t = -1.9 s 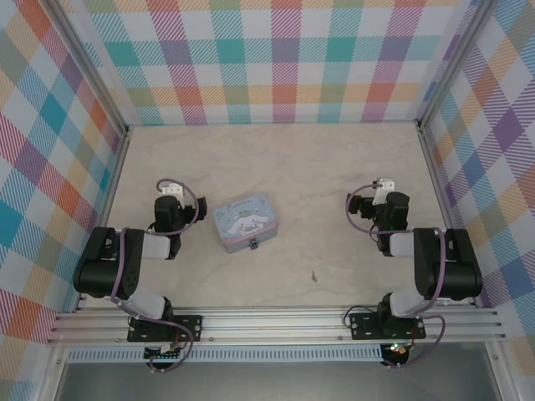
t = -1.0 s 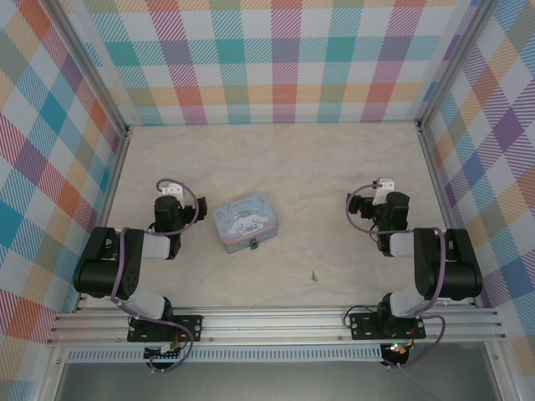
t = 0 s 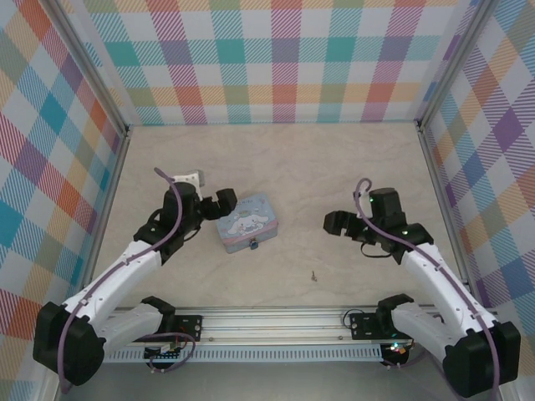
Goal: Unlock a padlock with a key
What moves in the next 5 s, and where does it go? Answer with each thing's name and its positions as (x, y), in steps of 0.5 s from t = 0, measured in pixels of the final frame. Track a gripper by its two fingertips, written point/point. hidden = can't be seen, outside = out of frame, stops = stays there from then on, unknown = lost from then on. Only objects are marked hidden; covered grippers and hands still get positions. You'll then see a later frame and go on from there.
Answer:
small metal key: (313, 277) (313, 277) (313, 277) hidden hidden (304, 246) (294, 214) (282, 191) (270, 187) (265, 188) (265, 188)
robot's left gripper: (200, 196)/(228, 192) (225, 199)/(251, 194) (220, 196)/(246, 192) (218, 197)/(244, 192) (216, 198)/(242, 193) (227, 197)/(250, 187) (247, 197)/(256, 179) (264, 195)/(261, 175) (270, 194)/(266, 178) (268, 191)/(266, 183) (265, 187)/(265, 187)
robot's right gripper: (326, 221)/(348, 225) (311, 267)/(329, 267) (309, 278)/(321, 276) (314, 277)/(318, 276) (312, 271)/(312, 271) (309, 240)/(310, 240) (299, 205)/(299, 205) (285, 181)/(285, 181) (270, 180)/(271, 180) stops

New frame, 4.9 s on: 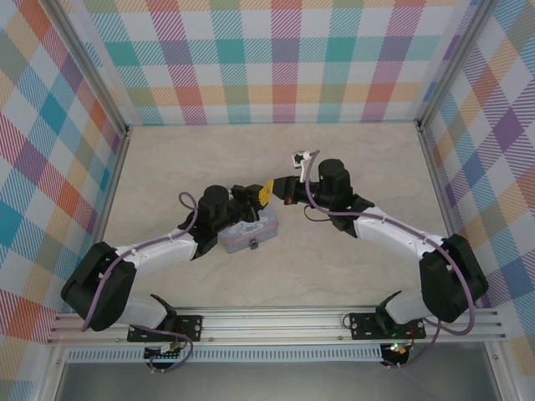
robot's left gripper: (266, 188)/(266, 186) (263, 186)/(263, 186) (264, 192)/(261, 182) (265, 194)/(262, 181) (264, 191)/(261, 181) (262, 189)/(261, 187) (262, 187)/(262, 187) (251, 168)/(251, 168) (265, 156)/(265, 156) (271, 157)/(272, 157) (271, 155)/(271, 155)
robot's right gripper: (269, 181)/(269, 181) (271, 185)/(271, 184) (269, 184)/(269, 184) (264, 183)/(265, 183) (263, 184)/(263, 184) (264, 187)/(264, 187) (267, 189)/(267, 189) (288, 192)/(293, 192) (290, 185)/(293, 179) (275, 179)/(275, 174) (270, 176)/(271, 173)

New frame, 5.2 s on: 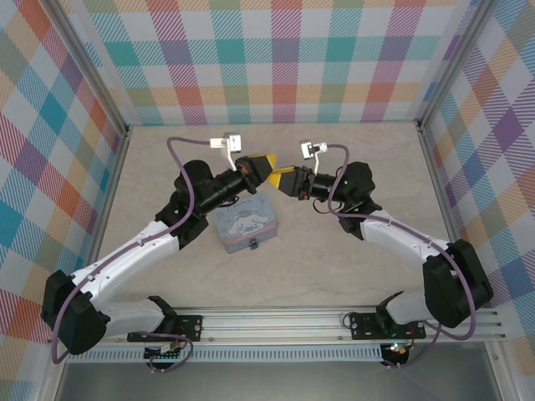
blue cartoon tin box: (246, 223) (246, 223) (246, 223) (246, 223) (246, 223) (249, 221) (256, 217) (268, 213) (273, 211) stops
small blue padlock: (254, 244) (254, 244) (254, 244) (254, 244) (254, 244) (256, 243) (260, 239) (267, 235) (269, 233) hidden hidden
small metal key: hidden hidden (269, 175) (274, 185) (281, 197) (284, 202) (286, 207) (286, 210) (286, 211) (286, 209) (286, 205)
robot's left gripper: (271, 154)/(271, 154) (270, 153)/(271, 153) (268, 154)/(269, 155) (245, 159)/(259, 162) (194, 213)/(217, 197) (206, 225)/(225, 213) (222, 210)/(236, 204) (244, 196)/(256, 194) (233, 184)/(254, 184) (242, 226)/(262, 230) (251, 225)/(271, 228)
robot's right gripper: (270, 173)/(270, 171) (269, 170)/(269, 170) (270, 172)/(270, 172) (277, 186)/(277, 186) (285, 199)/(285, 199) (286, 202)/(287, 202) (289, 208)/(289, 208) (289, 211)/(290, 210) (290, 212)/(291, 212) (288, 210)/(288, 210) (289, 208)/(289, 208)

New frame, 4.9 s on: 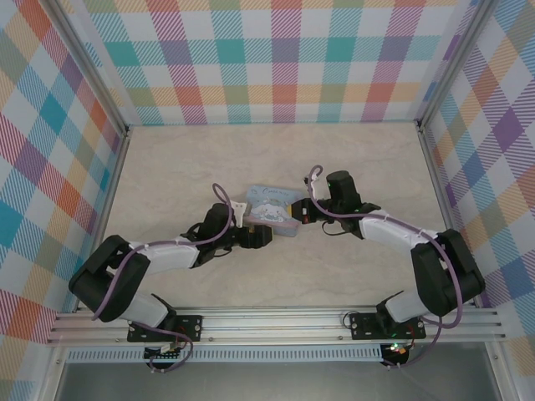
robot's left gripper: (251, 226)/(270, 230) (246, 218)/(266, 220) (253, 224)/(271, 228) (256, 223)/(272, 229) (263, 221)/(278, 227) (266, 220)/(281, 226) (271, 224)/(285, 229) (273, 225)/(285, 225) stops

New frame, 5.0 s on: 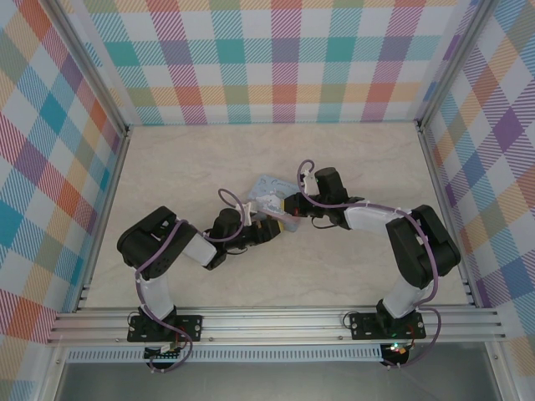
small metal key: (279, 201) (279, 201) (279, 201) (281, 202) (283, 202) (283, 206) (281, 204) (287, 208) (296, 214) (293, 223) (292, 225)
robot's left gripper: (273, 227)/(282, 224) (272, 225)/(280, 223) (272, 224)/(276, 223) (273, 224)/(275, 223) (270, 224)/(272, 224) (268, 224)/(272, 222) (269, 221)/(272, 219) (268, 219)/(270, 218) (275, 218)/(276, 217) stops
robot's right gripper: (282, 204)/(282, 204) (282, 204)/(282, 204) (282, 204)/(283, 204) (282, 204)/(283, 204) (287, 205)/(287, 205) (287, 210)/(287, 210) (284, 206)/(284, 206) (285, 206)/(285, 206) (301, 211)/(301, 211) (293, 235)/(293, 235) (295, 229)/(295, 229)

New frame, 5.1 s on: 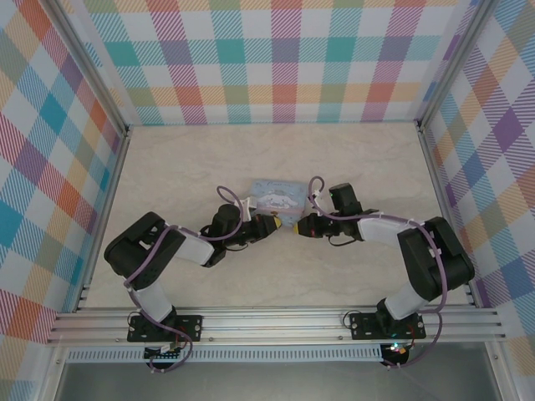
small metal key: (293, 224) (293, 226) (290, 228) (289, 228) (287, 228) (289, 224) (291, 220) (293, 222) (294, 221) (288, 206) (285, 189)
robot's right gripper: (296, 228)/(296, 228) (296, 230)/(296, 230) (293, 234)/(294, 234) (292, 234)/(292, 234) (290, 234)/(290, 234) (291, 231)/(291, 231) (295, 219)/(296, 219) (297, 227)/(297, 227) (298, 225)/(298, 225) (294, 207)/(294, 207) (289, 190)/(290, 190)

